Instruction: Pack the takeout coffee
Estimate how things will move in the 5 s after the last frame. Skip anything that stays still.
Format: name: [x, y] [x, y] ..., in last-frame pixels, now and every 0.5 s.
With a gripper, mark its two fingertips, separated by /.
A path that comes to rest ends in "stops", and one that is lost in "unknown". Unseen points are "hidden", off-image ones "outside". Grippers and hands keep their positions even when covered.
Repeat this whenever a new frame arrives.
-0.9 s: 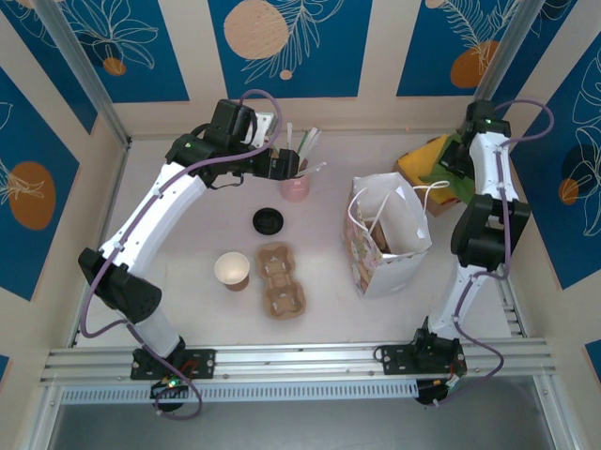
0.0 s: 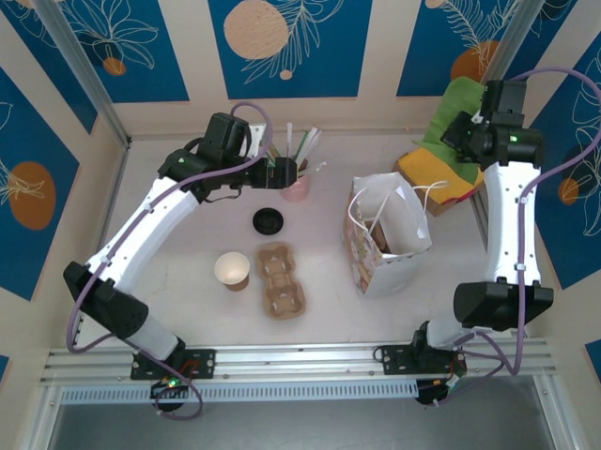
green napkin: [454, 132] [429, 138] [408, 149] [402, 175] [395, 201] [391, 214] [390, 219] stops
robot's left gripper: [261, 173]/[293, 174] [254, 182]/[288, 183] [255, 180]/[288, 182] [256, 184]/[289, 185] [256, 184]/[289, 185] [256, 184]/[289, 185] [256, 186]/[289, 187] [255, 187]/[288, 188] [254, 187]/[287, 188] [246, 189]/[281, 192] [203, 190]/[240, 187]
robot's right gripper: [459, 136]/[459, 136] [431, 125]/[432, 125] [416, 157]/[417, 157] [409, 189]/[410, 188] [405, 203]/[406, 203] [403, 213]/[403, 212] [395, 217]/[406, 213] [393, 211]/[406, 206] [406, 182]/[437, 183] [460, 165]/[489, 184] [461, 194]/[488, 221]

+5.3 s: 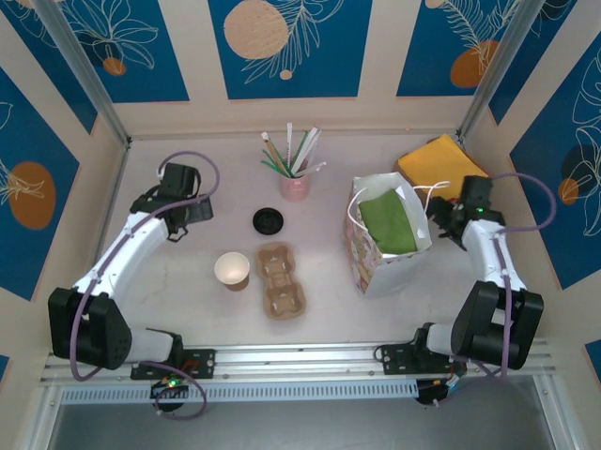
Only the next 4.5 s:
green napkin: [388, 222] [388, 222] [388, 222] [385, 223] [378, 226] [358, 231] [351, 233] stops
white patterned paper bag: [387, 234] [387, 234] [387, 234] [384, 235] [377, 237] [358, 240] [351, 243] stops
robot's left gripper: [164, 214]/[200, 207] [148, 226]/[183, 218] [153, 225]/[187, 216] [158, 226]/[192, 216] [158, 226]/[192, 216] [158, 227]/[192, 217] [158, 226]/[191, 216] [158, 225]/[192, 216] [160, 224]/[193, 218] [171, 215]/[203, 214]
robot's right gripper: [431, 214]/[459, 235] [408, 212]/[438, 225] [421, 223]/[433, 234] [404, 247]/[408, 254] [389, 259]/[393, 265] [372, 261]/[377, 268] [370, 262]/[375, 269] [407, 224]/[425, 245] [402, 215]/[430, 227] [387, 209]/[417, 212]

